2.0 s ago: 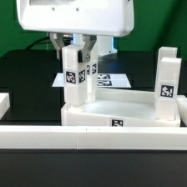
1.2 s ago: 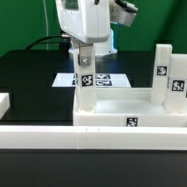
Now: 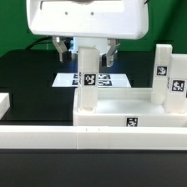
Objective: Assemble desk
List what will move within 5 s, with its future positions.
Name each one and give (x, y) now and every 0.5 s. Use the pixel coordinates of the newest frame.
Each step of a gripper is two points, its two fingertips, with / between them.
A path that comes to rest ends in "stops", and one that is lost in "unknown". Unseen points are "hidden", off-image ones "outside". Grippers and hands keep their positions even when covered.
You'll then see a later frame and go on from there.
white desk leg: (88, 80) (88, 80) (86, 80) (84, 79) (83, 79) (84, 80) (86, 81) stops
white desk top with attached legs: (129, 103) (129, 103) (127, 104) (126, 104) (126, 104) (126, 103) stops
gripper: (69, 62)/(103, 65) (68, 64)/(107, 65) (72, 65)/(101, 65) (77, 65)/(94, 65) (73, 64)/(89, 65) (75, 65)/(86, 67) (78, 65)/(84, 68) (77, 63)/(97, 70) (75, 65)/(107, 69) (69, 67)/(107, 69) (68, 68)/(105, 67)

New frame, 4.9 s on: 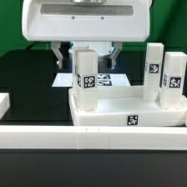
white desk leg: (87, 81) (86, 82) (83, 82) (85, 82) (87, 83) (88, 83) (88, 83) (89, 83) (89, 83) (87, 83) (83, 83)
white desk top with attached legs: (125, 102) (123, 102) (124, 102) (126, 103) (129, 104) (129, 104) (129, 104) (129, 104) (129, 104) (128, 104) (127, 105)
gripper: (67, 68)/(105, 67) (78, 68)/(94, 68) (75, 68)/(92, 68) (78, 68)/(91, 70) (81, 68)/(87, 71) (79, 67)/(87, 73) (77, 66)/(103, 73) (71, 68)/(107, 71) (67, 69)/(105, 68) (77, 69)/(94, 69) (73, 69)/(89, 70)

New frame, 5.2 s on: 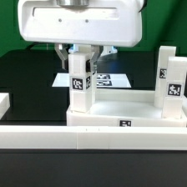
white desk leg: (80, 83) (82, 84) (83, 84) (83, 84) (83, 84) (83, 84) (83, 84) (83, 84) (82, 84) (84, 85) (87, 86)
gripper: (71, 69)/(87, 70) (74, 69)/(84, 71) (79, 69)/(81, 73) (78, 68)/(77, 73) (71, 67)/(83, 75) (64, 69)/(91, 74) (65, 71)/(101, 73) (66, 71)/(100, 72) (75, 71)/(91, 72) (78, 71)/(91, 73) (84, 72)/(89, 75)

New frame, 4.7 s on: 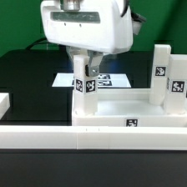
gripper: (81, 72)/(90, 75) (85, 72)/(87, 75) (83, 70)/(87, 78) (77, 71)/(94, 78) (70, 71)/(102, 77) (70, 74)/(108, 76) (76, 76)/(107, 77) (80, 76)/(97, 77) (78, 76)/(93, 78) (79, 76)/(90, 78) (81, 75)/(87, 79)

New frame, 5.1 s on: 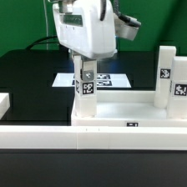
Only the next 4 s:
white desk leg: (86, 87) (85, 88) (84, 88) (84, 88) (84, 88) (84, 88) (83, 88) (80, 87) (78, 87)
white desk top with attached legs: (131, 107) (131, 108) (131, 108) (131, 108) (131, 108) (130, 108) (129, 107) (128, 108) (126, 109)
gripper: (81, 75)/(86, 79) (85, 76)/(83, 79) (87, 73)/(87, 82) (83, 72)/(99, 81) (70, 72)/(104, 78) (64, 75)/(102, 76) (74, 75)/(92, 76) (69, 74)/(86, 76) (61, 72)/(92, 78)

